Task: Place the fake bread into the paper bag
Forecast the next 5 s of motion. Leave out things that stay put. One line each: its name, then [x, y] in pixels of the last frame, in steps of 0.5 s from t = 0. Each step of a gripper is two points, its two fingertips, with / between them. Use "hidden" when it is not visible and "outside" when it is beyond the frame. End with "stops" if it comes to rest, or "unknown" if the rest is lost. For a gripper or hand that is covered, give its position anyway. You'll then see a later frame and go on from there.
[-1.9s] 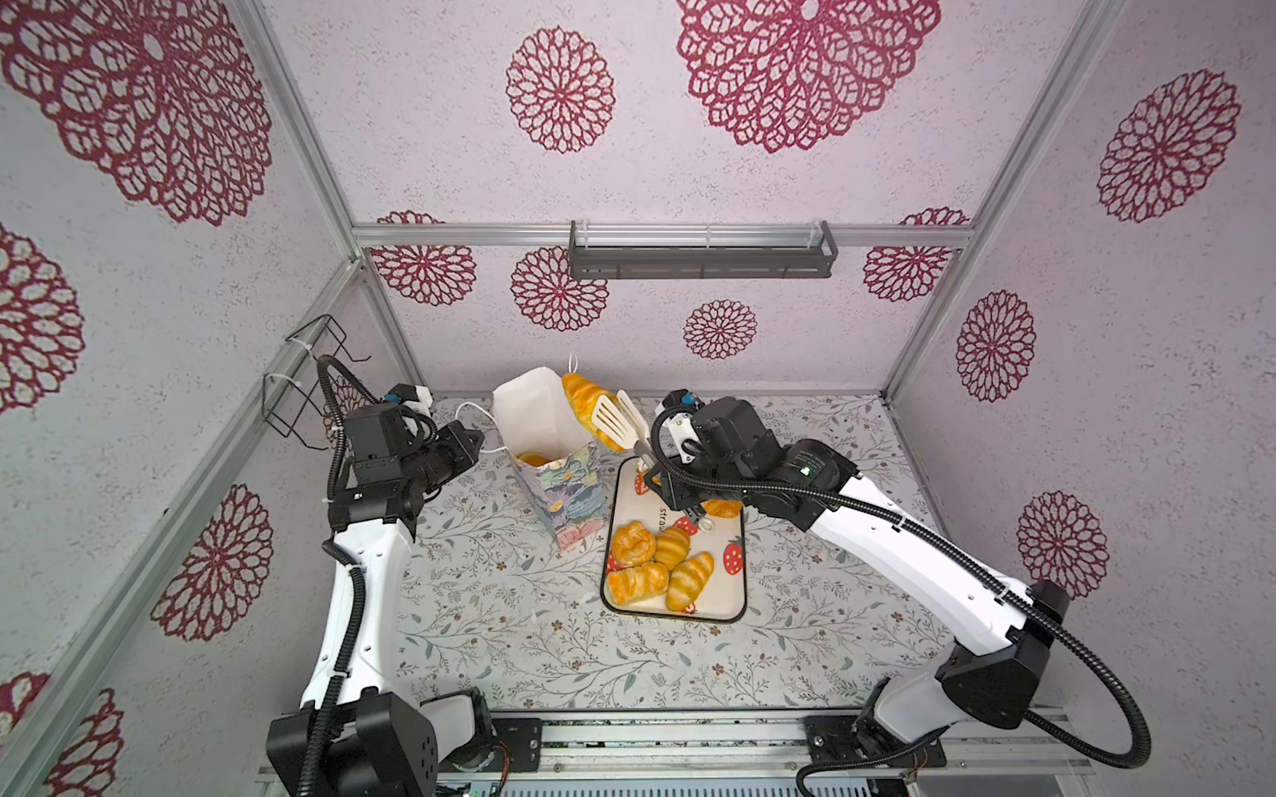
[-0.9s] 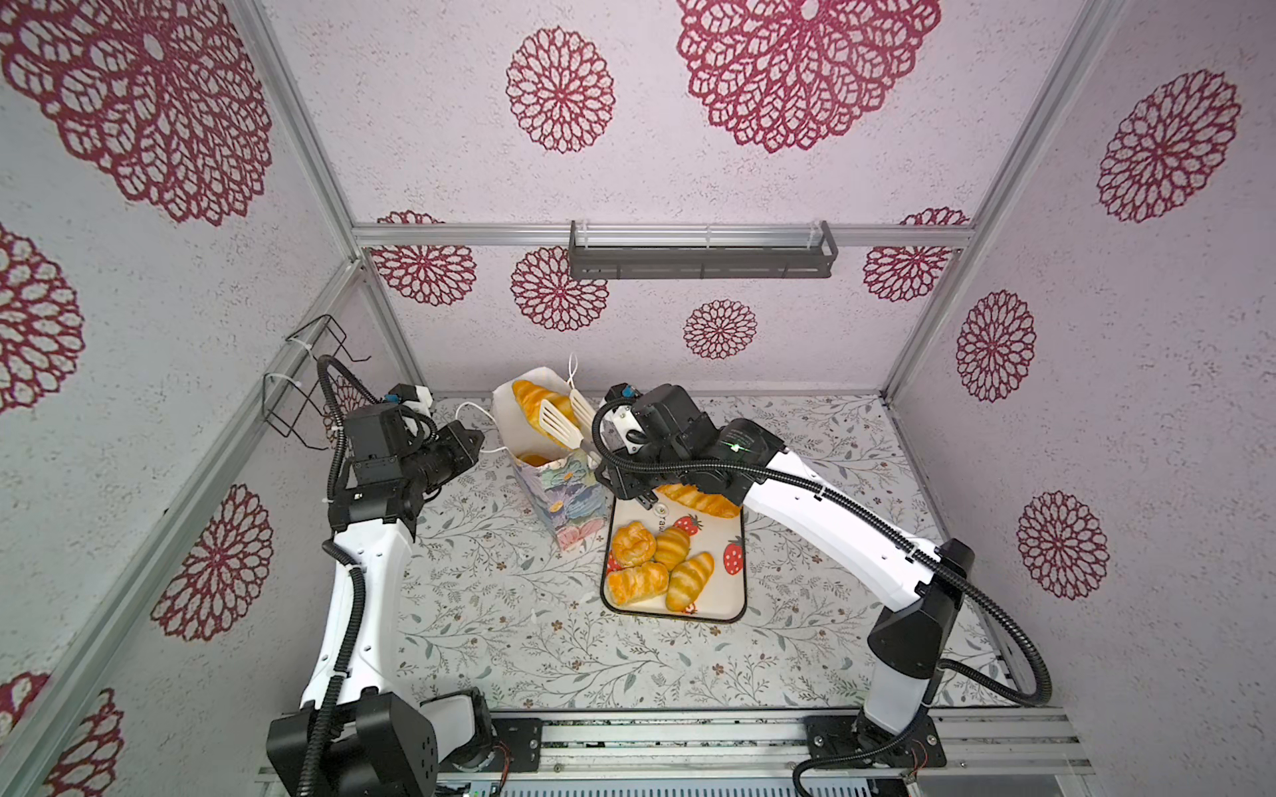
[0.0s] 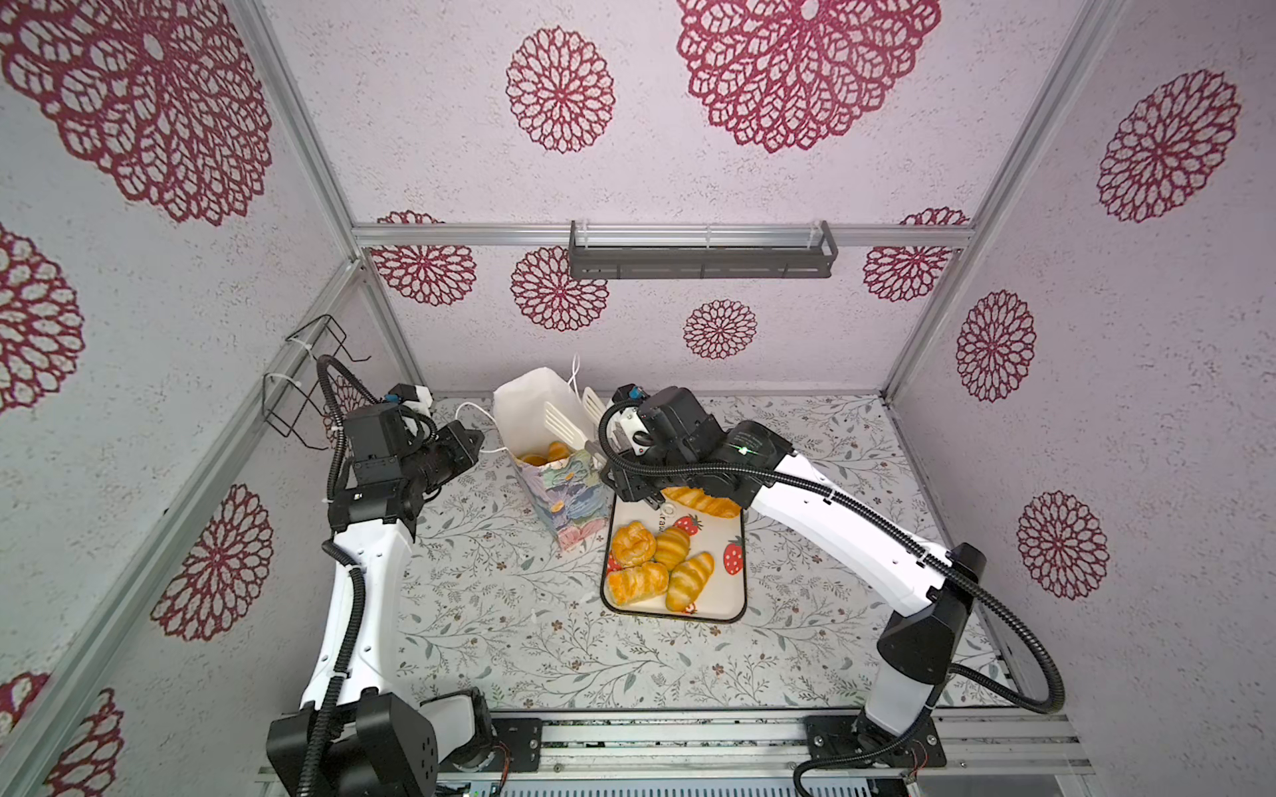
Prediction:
long baguette: [690, 490] [690, 490] [690, 490] [690, 490] [690, 490] [690, 490] [690, 486] [687, 484] [686, 482] [684, 482] [672, 465]
robot's right gripper: [602, 477]/[627, 467] [645, 470]/[671, 460] [688, 487]/[714, 479] [710, 510]/[735, 498] [706, 525]/[728, 510] [706, 532]/[724, 517] [707, 538]/[725, 523] [709, 537]/[725, 522] [712, 539]/[726, 525] [715, 534]/[722, 526] [712, 518]/[722, 512]

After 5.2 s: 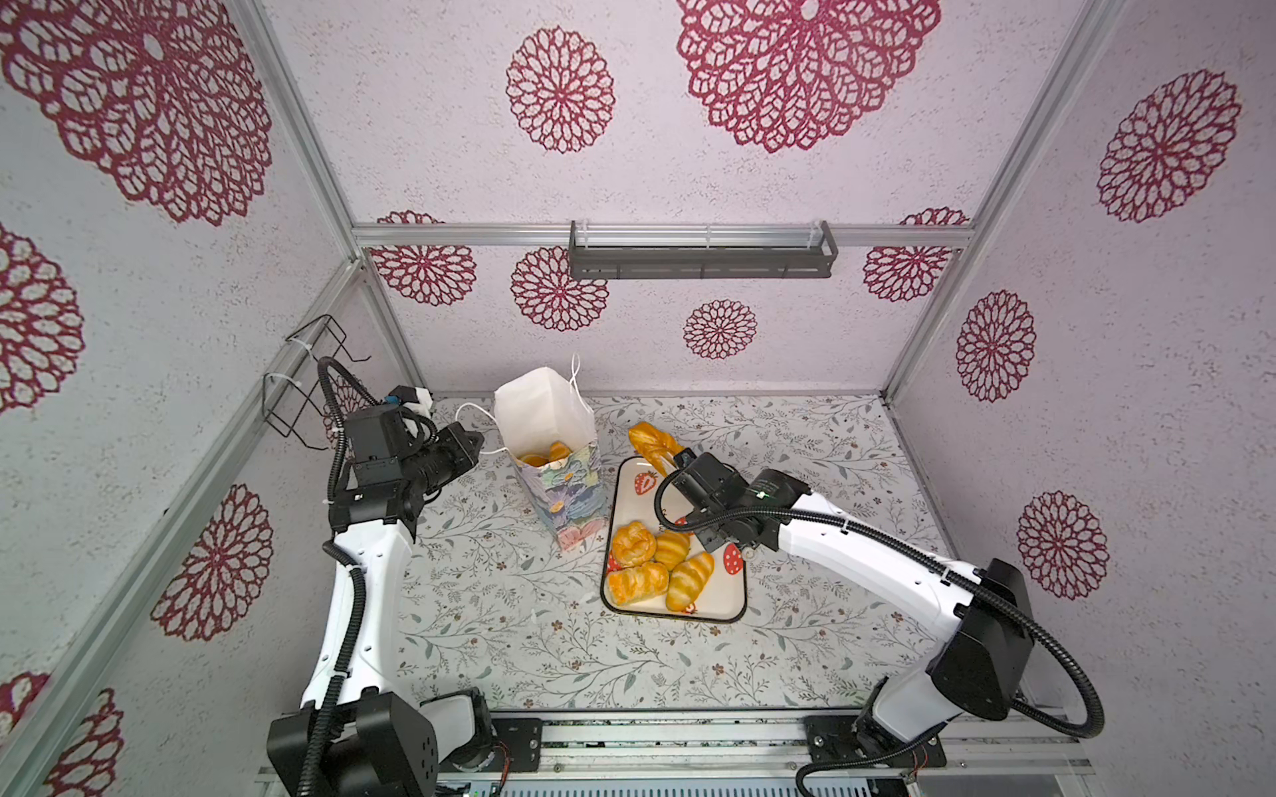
long baguette: [668, 458] [644, 418] [613, 389] [563, 376] [536, 383] [520, 395] [529, 418] [538, 440] [544, 454] stops
robot's right gripper: [711, 517]/[720, 511] [692, 484]/[703, 478] [670, 464]/[681, 457] [624, 451]/[635, 444] [587, 447]/[597, 440] [584, 451]/[594, 444] [591, 457]/[602, 449] [589, 466]/[607, 454] [611, 459]/[631, 446] [651, 474]/[672, 461] [689, 508]/[711, 498]

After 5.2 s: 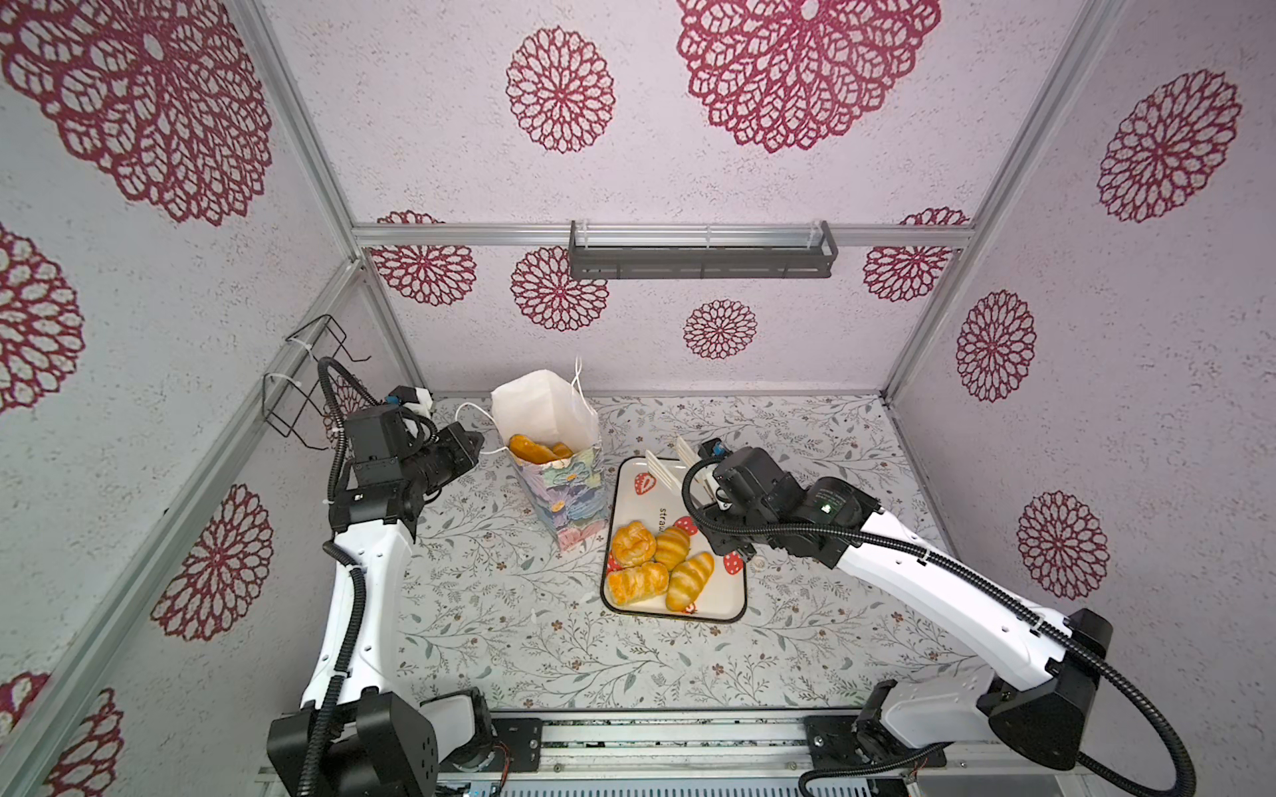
small yellow striped bun: [672, 546] [672, 546] [672, 546] [672, 546] [672, 546] [673, 547] [674, 541] [668, 511] [652, 464] [630, 431] [602, 424]
robot's right gripper: [699, 523]/[722, 513] [706, 553]/[734, 542] [707, 574]/[734, 564] [704, 586]/[731, 577] [707, 590]/[732, 582] [707, 591]/[725, 586] [712, 585]/[726, 581] [711, 554]/[724, 550] [701, 514]/[714, 511] [683, 487]/[696, 482] [656, 479]/[669, 473]

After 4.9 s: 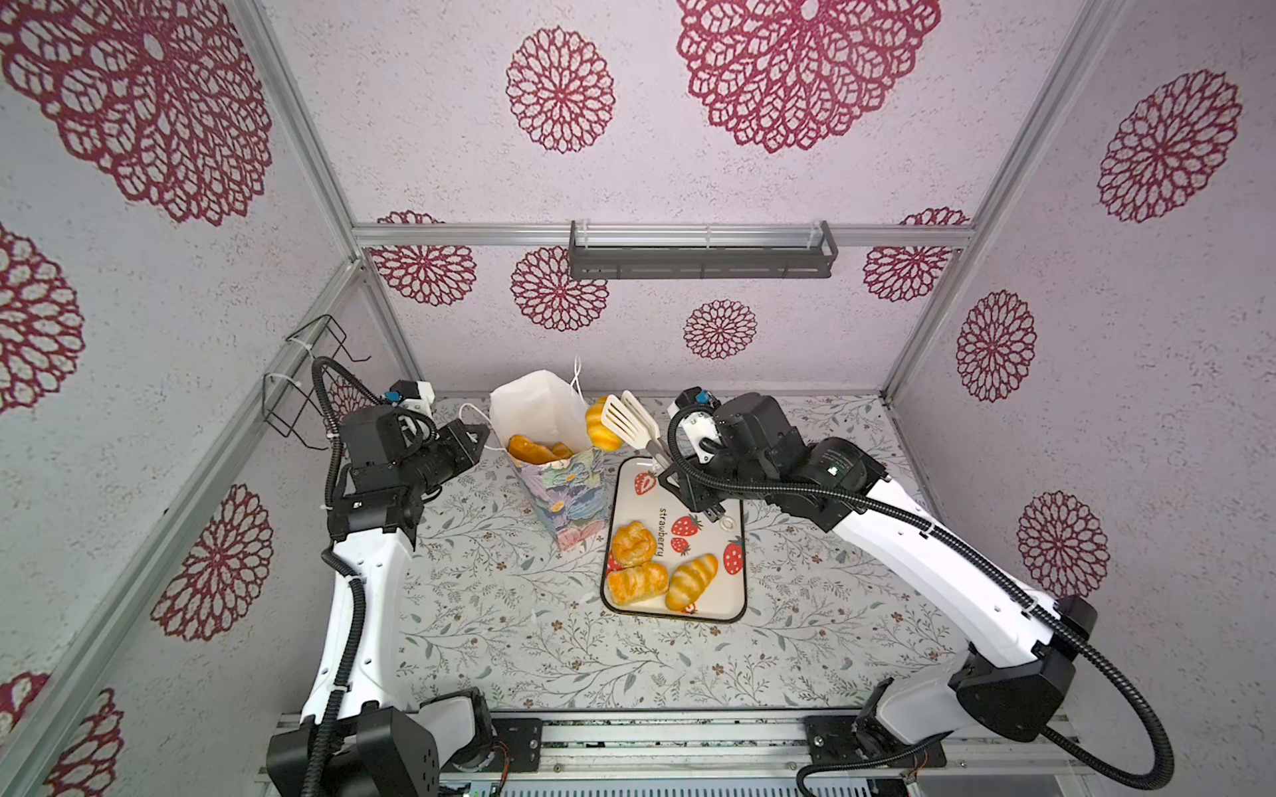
small yellow striped bun: [606, 424] [586, 424] [571, 426] [563, 444] [558, 456] hidden hidden hidden hidden hidden hidden
robot's right gripper: [660, 480]/[674, 474] [639, 473]/[653, 466] [624, 477]/[642, 468] [616, 475]/[639, 465] [632, 483]/[655, 472] [668, 515]/[692, 506] [694, 555]/[719, 548] [716, 590]/[741, 587] [732, 604]/[754, 606] [733, 609]/[754, 613] [722, 606]/[744, 612]

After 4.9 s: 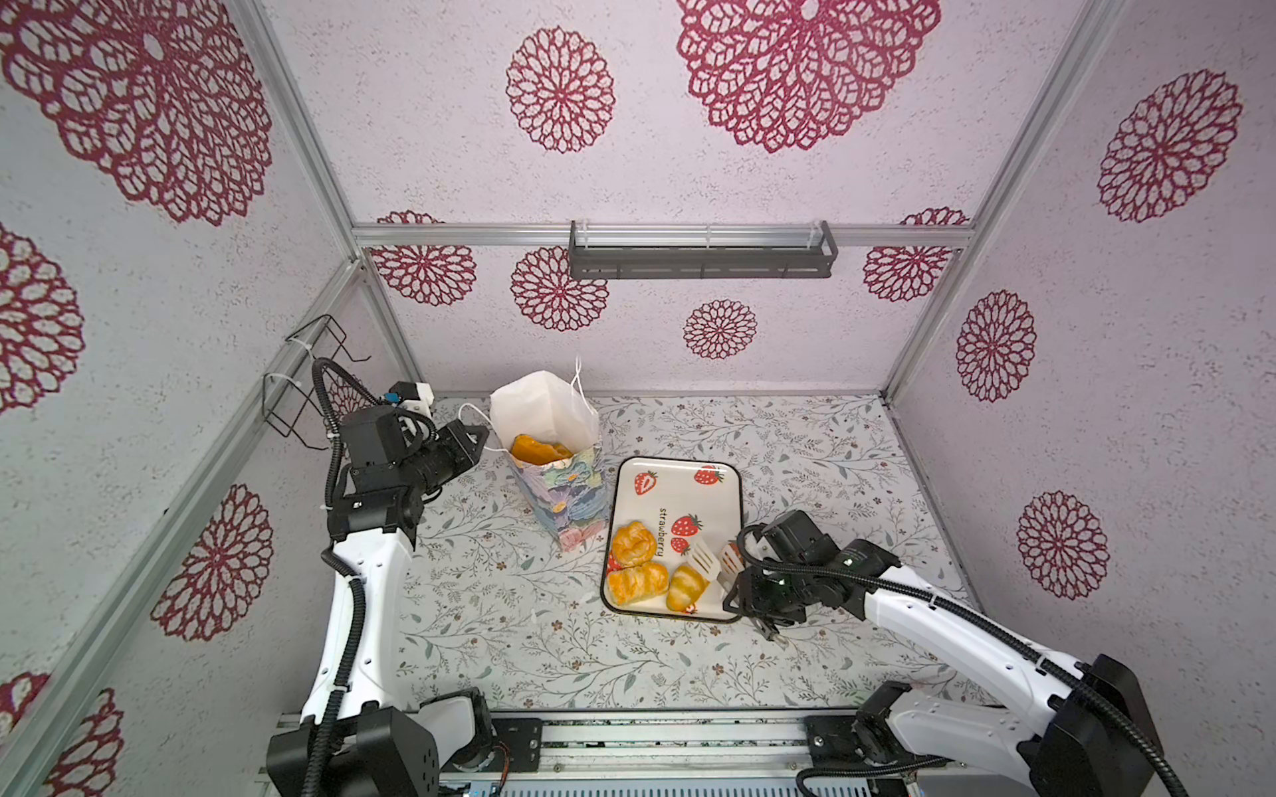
striped croissant roll: [688, 582] [686, 580] [686, 578] [688, 562] [690, 546] [678, 502] [666, 458] [623, 432] [593, 418] [569, 405] [561, 416]
robot's right gripper: [725, 607]/[746, 613] [710, 593]/[732, 598] [710, 593]/[731, 596] [716, 594]/[727, 595] [721, 565]/[732, 566] [717, 525]/[728, 525] [702, 485]/[713, 485] [664, 459]/[674, 458] [633, 440]/[643, 438] [613, 429]/[624, 427] [604, 439]/[614, 436]

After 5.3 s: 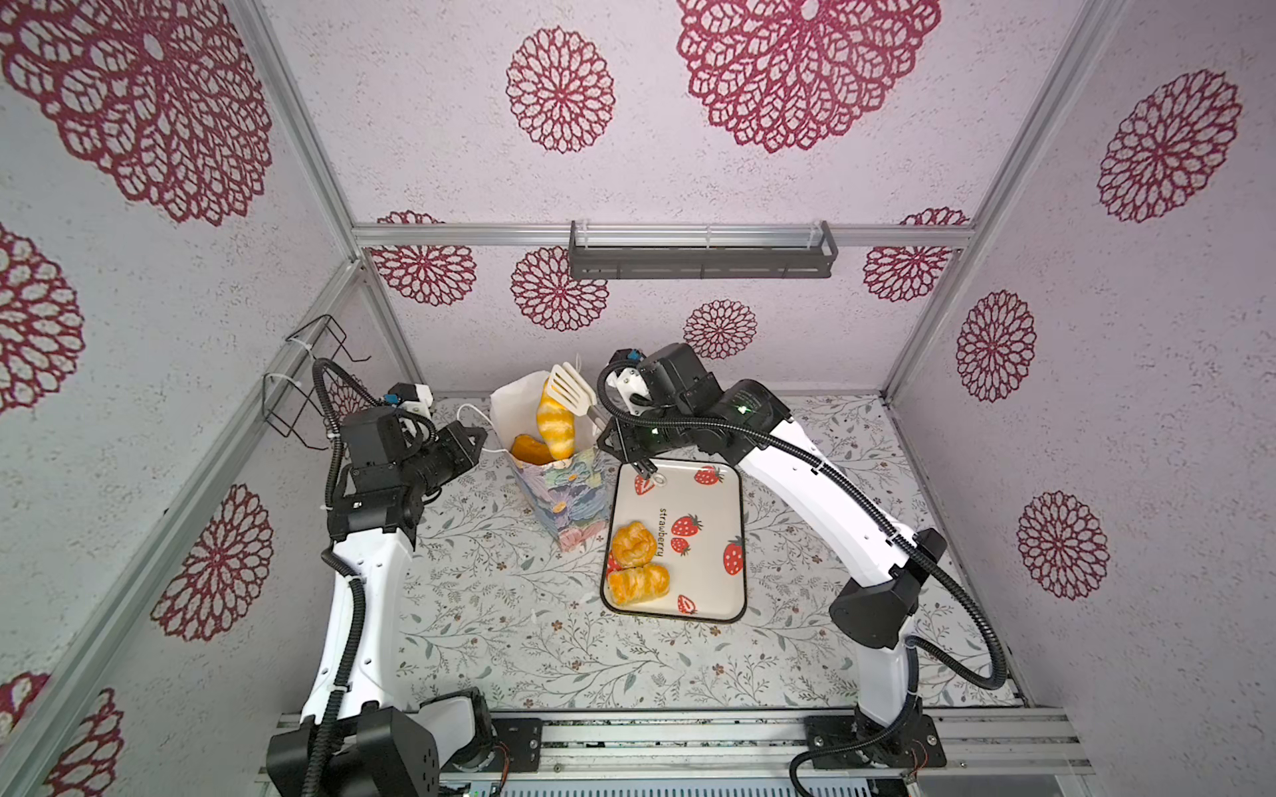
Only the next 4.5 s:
striped croissant roll: [556, 422] [553, 433] [562, 450] stops
robot's right gripper: [599, 444]/[609, 441] [594, 453]/[610, 448] [605, 462]/[626, 456] [643, 472]/[665, 465] [668, 513]/[690, 507] [677, 549]/[699, 543] [681, 568]/[701, 564] [683, 575]/[700, 574] stops

